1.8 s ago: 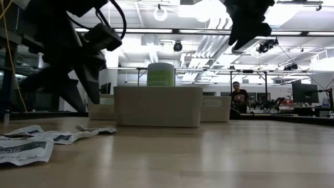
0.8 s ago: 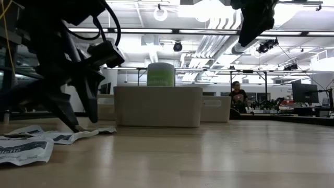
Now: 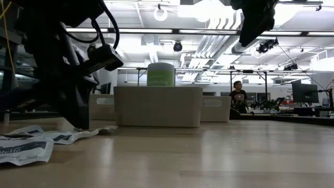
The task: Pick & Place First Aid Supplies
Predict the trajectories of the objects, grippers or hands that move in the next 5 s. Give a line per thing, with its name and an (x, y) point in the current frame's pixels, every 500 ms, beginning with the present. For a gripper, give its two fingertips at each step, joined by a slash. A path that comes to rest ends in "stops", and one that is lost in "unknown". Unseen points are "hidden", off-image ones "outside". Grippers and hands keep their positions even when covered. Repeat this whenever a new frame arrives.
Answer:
white towelette packet: (97, 129) (133, 85) (172, 9) hidden hidden hidden hidden hidden (209, 36) (211, 69) (212, 91)
robot's left gripper: (84, 134)/(86, 134) (115, 96)/(115, 96) (161, 10)/(161, 10) outside outside outside outside outside outside outside outside
robot's right gripper: (242, 43)/(244, 46) (239, 37)/(240, 43) outside/(217, 10) outside outside outside outside outside (213, 33)/(213, 33) (213, 71)/(213, 71) (214, 91)/(215, 91)

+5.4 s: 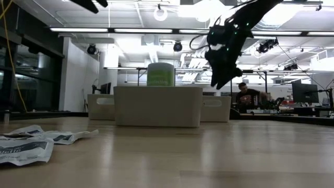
white towelette packet: (25, 131) (25, 131) (25, 131) (25, 131) (25, 131) (25, 131) (25, 131) (25, 131) (32, 131) (64, 88) (108, 62)
robot's left gripper: (98, 13)/(107, 7) (77, 59)/(83, 47) (54, 103)/(57, 97) (23, 128)/(31, 123) (17, 137)/(23, 131) (13, 138)/(20, 131) (11, 147)/(23, 135) (13, 147)/(23, 136) (27, 141)/(27, 141) (66, 100)/(66, 100) (126, 46)/(126, 46)
robot's right gripper: (213, 87)/(217, 90) (215, 55)/(219, 60) (214, 25)/(217, 35) (215, 14)/(218, 26) (214, 8)/(218, 21) (214, 7)/(218, 20) (214, 7)/(219, 20) (215, 7)/(218, 20) (215, 7)/(218, 19) (219, 4)/(222, 17) (219, 6)/(222, 17)

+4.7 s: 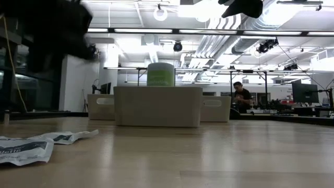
white towelette packet: (89, 59) (125, 64) (144, 75) hidden hidden hidden hidden hidden hidden hidden hidden
robot's left gripper: (92, 64)/(92, 64) (137, 53)/(137, 53) (138, 73)/(138, 73) (142, 86)/(142, 86) (139, 87)/(142, 86) (113, 77)/(115, 72) (36, 65)/(25, 54) outside outside outside outside

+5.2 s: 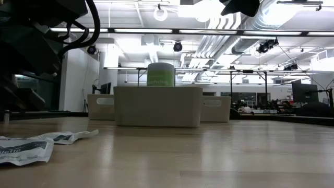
long flat white package: hidden hidden hidden hidden hidden (95, 48) (102, 64) (107, 84) (105, 95) hidden hidden
robot's left gripper: outside outside outside outside (38, 51)/(38, 51) (97, 36)/(97, 36) (101, 58)/(101, 58) (107, 80)/(107, 80) (106, 89)/(110, 89) (100, 74)/(106, 73) (95, 62)/(101, 56)
robot's right gripper: (222, 1)/(222, 14) (222, 1)/(222, 14) (221, 1)/(222, 13) (221, 1)/(222, 14) (221, 2)/(221, 14) (220, 3)/(221, 14) (219, 5)/(221, 15) (218, 6)/(221, 17) (218, 7)/(221, 17) (218, 2)/(219, 13) (178, 8)/(177, 22)

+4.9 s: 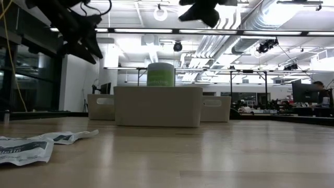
white towelette packet: (65, 137) (65, 137) (65, 137) (65, 137) (70, 137) (75, 137) (79, 137) (81, 137) (85, 137) (94, 134) (101, 134)
robot's left gripper: (96, 64)/(102, 59) (86, 56)/(92, 46) (52, 62)/(63, 47) (42, 108)/(65, 91) (32, 147)/(59, 130) (50, 149)/(74, 133) (51, 155)/(75, 139) (52, 155)/(74, 140) (58, 152)/(73, 142) (71, 145)/(71, 144) (91, 104)/(91, 104)
robot's right gripper: (183, 1)/(183, 15) (176, 14)/(171, 24) (151, 18)/(148, 28) (158, 24)/(153, 34) (171, 31)/(163, 42) (177, 29)/(167, 43) (179, 27)/(171, 39) (173, 35)/(173, 35) (175, 30)/(175, 30) (180, 25)/(180, 25) (181, 23)/(181, 23)

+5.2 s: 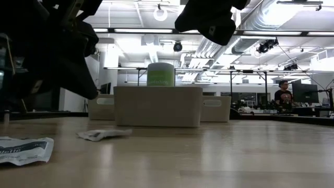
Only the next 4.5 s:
white towelette packet: (103, 134) (103, 134) (103, 134) (103, 134) (103, 134) (102, 134) (97, 134) (92, 134) (93, 134) (96, 132)
robot's left gripper: (93, 97)/(93, 97) (93, 102)/(95, 100) (72, 120)/(74, 117) (66, 123)/(69, 121) (69, 123)/(71, 120) (68, 122)/(71, 120) (70, 119)/(73, 116) (70, 128)/(83, 114) (72, 141)/(84, 126) (82, 132)/(83, 131)
robot's right gripper: (180, 24)/(180, 24) (171, 17)/(171, 17) (125, 54)/(125, 54) (120, 100)/(120, 100) (122, 109)/(122, 109) (105, 129)/(105, 129) (118, 152)/(118, 152) (117, 153)/(117, 153) stops

